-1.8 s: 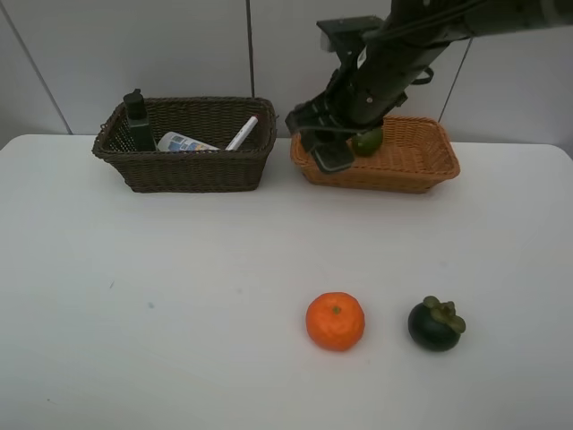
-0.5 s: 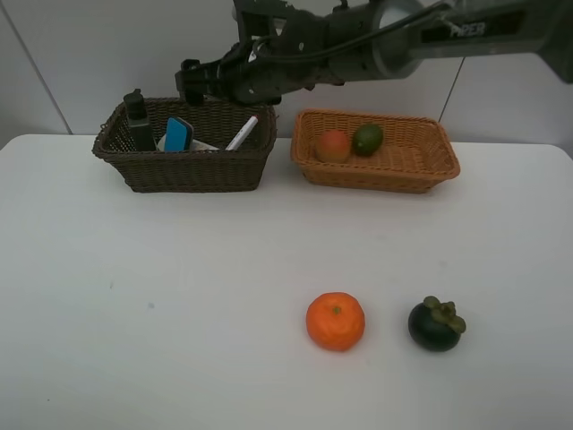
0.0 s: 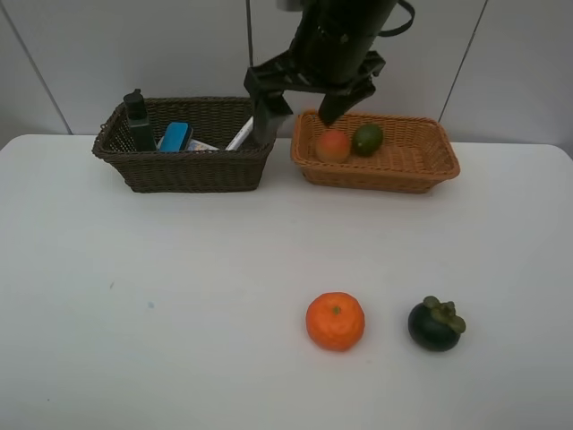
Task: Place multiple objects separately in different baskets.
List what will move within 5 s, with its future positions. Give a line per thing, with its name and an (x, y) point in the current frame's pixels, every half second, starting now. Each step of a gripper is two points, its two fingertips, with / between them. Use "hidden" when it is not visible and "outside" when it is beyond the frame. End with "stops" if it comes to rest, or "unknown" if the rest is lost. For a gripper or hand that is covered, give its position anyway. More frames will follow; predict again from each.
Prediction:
dark mangosteen: (436, 325) (436, 325) (436, 325) (436, 325) (436, 325) (435, 326) (433, 327) (432, 328) (431, 331) (423, 257) (417, 164)
black robot gripper: (263, 144)/(326, 124) (336, 214)/(396, 179) (388, 288)/(450, 251) (397, 331)/(457, 299) (401, 332)/(465, 305) (399, 340)/(464, 316) (397, 354)/(459, 329) (397, 362)/(457, 335) (404, 364)/(453, 341) (397, 284)/(445, 264) (395, 183)/(438, 175)

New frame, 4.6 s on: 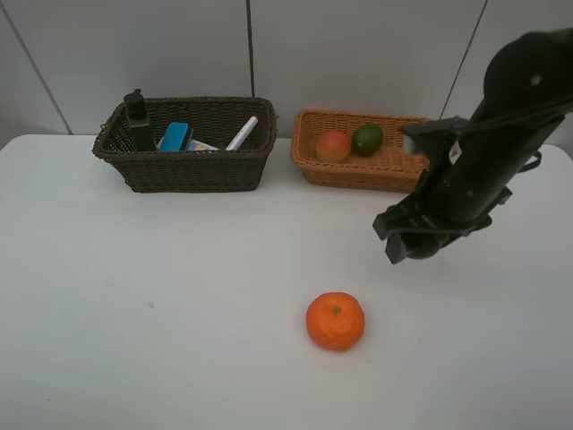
dark mangosteen: (422, 236) (416, 146) (410, 139) (409, 145) hidden hidden hidden hidden hidden hidden (417, 147)
orange tangerine: (335, 321) (335, 321) (335, 321) (335, 321) (335, 321) (335, 321) (335, 321) (336, 321) (335, 323) (333, 319) (332, 259)
black robot gripper: (394, 262)/(444, 244) (395, 163)/(436, 158) (393, 147)/(443, 146) (372, 178)/(433, 173) (326, 289)/(398, 274) (309, 325)/(381, 306) (303, 337)/(372, 318) (301, 344)/(369, 325) (302, 347)/(366, 328) (302, 343)/(362, 324) (299, 281)/(362, 261)

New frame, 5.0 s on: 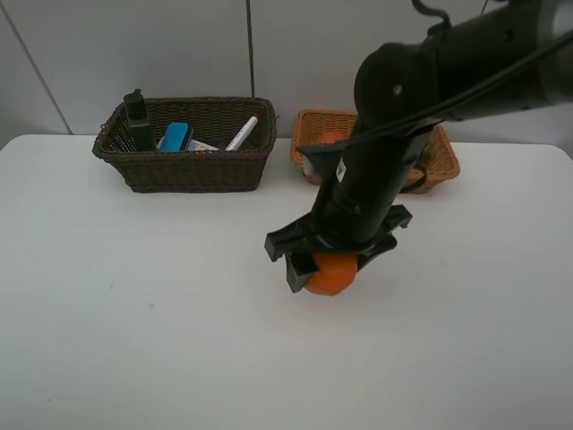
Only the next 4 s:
orange tangerine: (329, 268) (378, 152) (385, 154) stops
black robot gripper: (295, 291)/(359, 270) (348, 165)/(402, 159) (362, 151)/(412, 157) (415, 135)/(474, 143) (472, 118)/(541, 127) outside outside outside outside

